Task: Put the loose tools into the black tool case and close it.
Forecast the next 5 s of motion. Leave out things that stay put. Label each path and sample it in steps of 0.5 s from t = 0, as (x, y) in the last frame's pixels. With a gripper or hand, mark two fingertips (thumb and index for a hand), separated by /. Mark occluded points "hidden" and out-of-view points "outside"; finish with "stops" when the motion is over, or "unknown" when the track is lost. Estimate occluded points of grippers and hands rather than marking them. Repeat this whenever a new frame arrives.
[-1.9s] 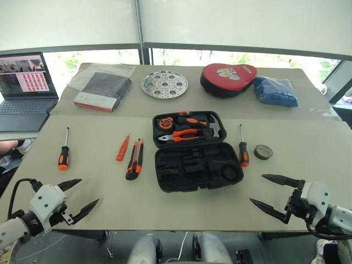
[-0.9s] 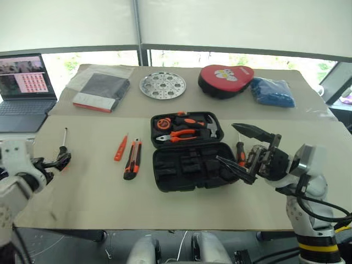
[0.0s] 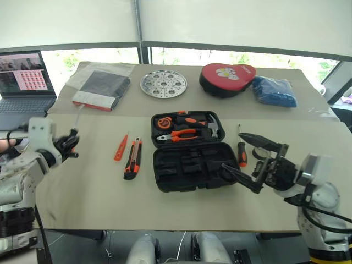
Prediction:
black and orange screwdriver: (72, 133) (179, 141) (183, 150) (184, 154) (186, 154) (187, 155) (185, 154) stops
black and orange screwdriver: (244, 150) (244, 150) (244, 150) (244, 150) (244, 150) (244, 150) (244, 150) (244, 150) (244, 150) (244, 150) (242, 142)
left gripper: (71, 135)/(78, 138) (167, 137)/(169, 142) (174, 148)/(176, 152) (179, 152)/(182, 157) (186, 152)/(187, 155) (189, 153)/(190, 155) (186, 153)/(186, 156) (156, 149)/(161, 164) (138, 146)/(146, 174) (146, 145)/(154, 174) (151, 141)/(158, 171)
right gripper: (238, 134)/(222, 164) (259, 150)/(243, 176) (258, 154)/(242, 176) (254, 158)/(238, 180) (253, 160)/(237, 181) (255, 164)/(238, 183) (269, 168)/(249, 181) (274, 159)/(254, 166) (262, 147)/(247, 152) (252, 152)/(242, 156) (249, 145)/(241, 150)

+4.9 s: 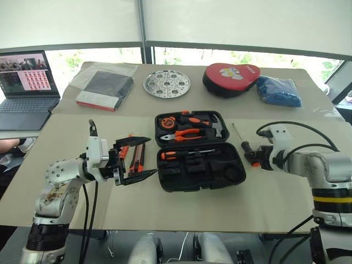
black and orange screwdriver: (247, 148) (223, 118) (204, 158) (206, 158) (208, 157) stops
left gripper: (151, 139)/(158, 169) (150, 146)/(157, 177) (138, 161)/(147, 188) (139, 161)/(148, 188) (140, 161)/(149, 188) (141, 158)/(151, 187) (140, 162)/(149, 190) (114, 160)/(128, 182) (56, 179)/(79, 188) (100, 157)/(115, 159) (118, 146)/(122, 148)
right gripper: (253, 151)/(244, 156) (231, 121)/(228, 130) (214, 149)/(212, 156) (214, 143)/(212, 152) (214, 138)/(212, 148) (205, 145)/(205, 150) (203, 153)/(203, 157) (212, 139)/(211, 147) (250, 145)/(241, 172) (239, 128)/(231, 158) (235, 120)/(228, 152)

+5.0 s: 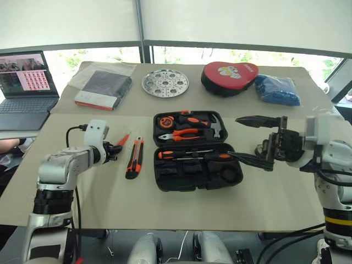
orange voltage tester pen: (120, 145) (124, 131) (181, 164) stops
left gripper: (118, 146)/(122, 148) (122, 131)/(125, 135) (172, 159)/(174, 166) (174, 161)/(177, 167) (175, 161)/(178, 168) (182, 158)/(183, 162) (185, 158)/(185, 161) (171, 155)/(173, 160) (126, 155)/(135, 164) (83, 170)/(105, 178) (121, 160)/(136, 163)
right gripper: (235, 120)/(228, 152) (246, 128)/(239, 160) (257, 157)/(252, 185) (254, 153)/(249, 183) (250, 151)/(245, 180) (249, 148)/(242, 177) (248, 146)/(241, 175) (255, 144)/(245, 171) (258, 145)/(249, 174) (247, 148)/(242, 181) (241, 133)/(232, 167)

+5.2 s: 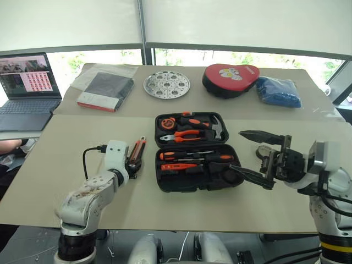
orange and black utility knife: (135, 157) (141, 137) (192, 179) stops
roll of black tape: (265, 152) (265, 152) (265, 152) (265, 152) (265, 152) (265, 152) (265, 152) (265, 152) (265, 152) (258, 151) (243, 147)
left gripper: (129, 161)/(140, 163) (134, 139)/(144, 147) (182, 175)/(185, 188) (181, 175)/(184, 187) (187, 155)/(186, 172) (192, 175)/(193, 179) (193, 177)/(194, 181) (169, 152)/(172, 171) (147, 150)/(154, 177) (159, 150)/(163, 181) (156, 157)/(157, 189)
right gripper: (239, 133)/(229, 166) (245, 134)/(235, 166) (252, 145)/(242, 177) (260, 155)/(251, 185) (262, 156)/(253, 186) (264, 159)/(254, 187) (266, 160)/(255, 188) (300, 172)/(281, 191) (296, 165)/(278, 180) (263, 146)/(255, 159) (243, 147)/(242, 153)

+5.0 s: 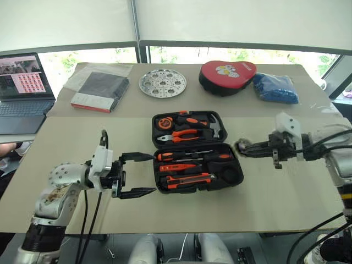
black tool case: (196, 152) (196, 152) (196, 152) (196, 152) (196, 152) (196, 152) (195, 155) (195, 157) (196, 169) stops
black and orange screwdriver: (184, 154) (184, 154) (184, 154) (184, 154) (184, 154) (184, 154) (183, 156) (181, 158) (181, 169) stops
black and orange screwdriver: (210, 157) (210, 157) (210, 157) (210, 157) (210, 157) (210, 157) (209, 161) (208, 165) (210, 179) stops
orange voltage tester pen: (181, 166) (181, 166) (181, 166) (181, 166) (181, 166) (181, 166) (179, 168) (176, 171) (175, 182) stops
orange and black utility knife: (190, 180) (190, 180) (190, 180) (190, 180) (190, 180) (190, 180) (188, 183) (185, 186) (184, 199) stops
roll of black tape: (243, 147) (236, 173) (236, 174) (233, 174) (232, 174) (232, 174) (231, 179) (229, 184) (230, 200) stops
left gripper: (156, 157)/(157, 189) (145, 164)/(148, 194) (135, 151)/(142, 174) (145, 147)/(145, 150) (148, 155)/(149, 157) (152, 162)/(152, 164) (153, 156)/(153, 158) (158, 151)/(158, 153) (156, 161)/(156, 164) (135, 136)/(151, 142) (159, 142)/(161, 146)
right gripper: (243, 147)/(242, 153) (234, 174)/(231, 181) (239, 155)/(242, 172) (238, 148)/(238, 150) (232, 159)/(232, 162) (225, 170)/(225, 173) (229, 152)/(229, 155) (228, 152)/(228, 155) (232, 164)/(232, 167) (246, 144)/(233, 156) (229, 146)/(227, 151)

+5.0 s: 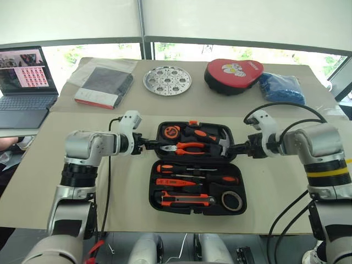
black tool case: (196, 169) (197, 167) (194, 157) (193, 172) (195, 181) (191, 178) (186, 163) stops
roll of black tape: (230, 200) (231, 198) (228, 191) (226, 188) hidden hidden hidden hidden hidden hidden hidden
left gripper: (159, 142)/(161, 146) (159, 143)/(161, 146) (152, 140)/(152, 144) (140, 158)/(143, 169) (139, 157)/(140, 160) (152, 161)/(152, 163) (152, 160)/(152, 163) (169, 142)/(169, 144) (182, 150)/(182, 152) (183, 151)/(183, 153) (184, 152)/(184, 155)
right gripper: (229, 146)/(227, 151) (231, 145)/(229, 149) (231, 140)/(230, 143) (249, 150)/(243, 160) (257, 179)/(256, 183) (227, 198)/(227, 201) (216, 169)/(216, 172) (228, 183)/(228, 185) (219, 184)/(219, 186) (212, 175)/(212, 178) (222, 178)/(222, 180)
human hand: outside outside (1, 132)/(8, 121) (0, 129)/(6, 122) (0, 125)/(8, 117) outside outside outside outside outside outside

